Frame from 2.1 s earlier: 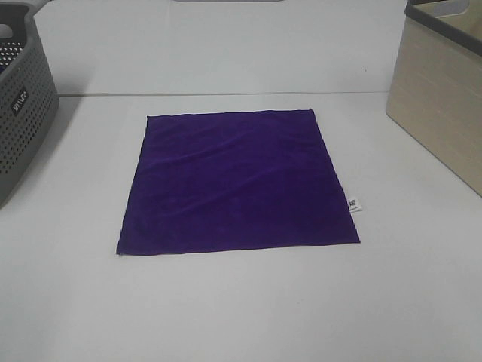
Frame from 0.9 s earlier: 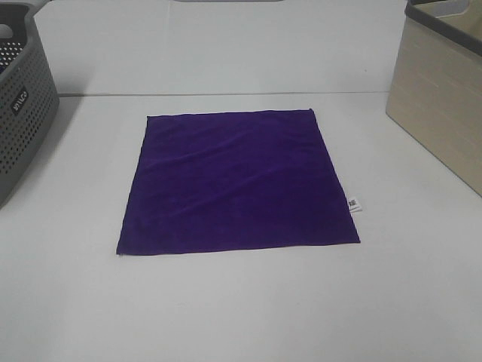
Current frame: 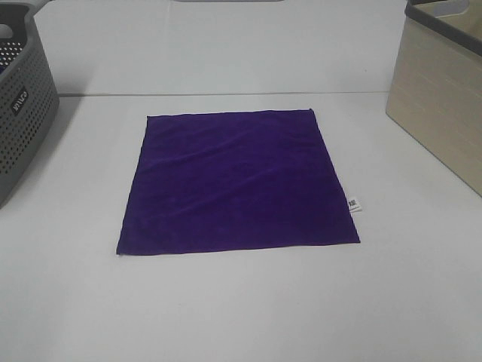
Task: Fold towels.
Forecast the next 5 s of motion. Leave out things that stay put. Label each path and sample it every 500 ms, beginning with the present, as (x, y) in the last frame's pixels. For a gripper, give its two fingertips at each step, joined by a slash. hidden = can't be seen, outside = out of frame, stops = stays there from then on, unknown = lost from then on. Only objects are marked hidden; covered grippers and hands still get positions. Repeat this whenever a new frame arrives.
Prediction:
left gripper: outside outside outside outside outside (64, 181)/(11, 199) (107, 213)/(56, 232) (119, 213)/(70, 236) (117, 216)/(69, 238) (146, 216)/(98, 235) (191, 216)/(140, 227)
right gripper: outside outside outside outside outside (435, 127)/(475, 158) (397, 160)/(438, 186) (360, 193)/(402, 212) (361, 207)/(404, 225) (344, 208)/(383, 223) (315, 210)/(348, 218)

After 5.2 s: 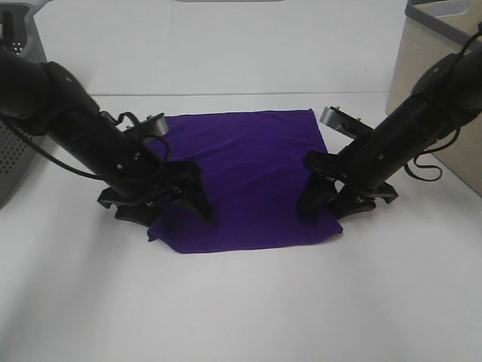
purple towel: (241, 183) (241, 185) (239, 182) (231, 156) (231, 149) (232, 158) (232, 157) (233, 157) (260, 158) (205, 139) (192, 137)
left gripper: (209, 216)/(157, 224) (183, 218)/(155, 223) (158, 208)/(152, 211) (153, 139)/(147, 141) (164, 127)/(158, 129) (173, 141)/(150, 143) (145, 144)/(103, 146) (170, 147)/(133, 157) (197, 159)/(187, 163) (156, 111)/(150, 114) (181, 107)/(176, 110)
right gripper: (304, 211)/(334, 216) (312, 220)/(328, 223) (317, 216)/(322, 218) (304, 141)/(309, 143) (298, 130)/(304, 132) (298, 151)/(322, 152) (311, 126)/(352, 120) (314, 125)/(358, 118) (315, 127)/(359, 120) (318, 132)/(362, 125) (323, 115)/(368, 108)

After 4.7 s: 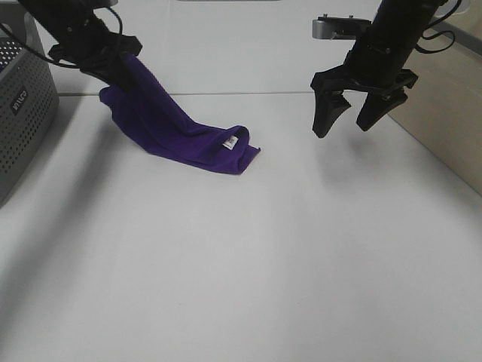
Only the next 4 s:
purple towel: (173, 130) (207, 143) (215, 149) stops
left gripper: (132, 84)/(127, 87) (222, 123)/(214, 126) (256, 105)/(214, 110) (180, 26)/(132, 20) (47, 29)/(28, 22) outside outside outside outside
right gripper: (319, 135)/(363, 128) (325, 99)/(372, 92) (329, 86)/(377, 82) (348, 51)/(401, 46) outside outside outside outside outside

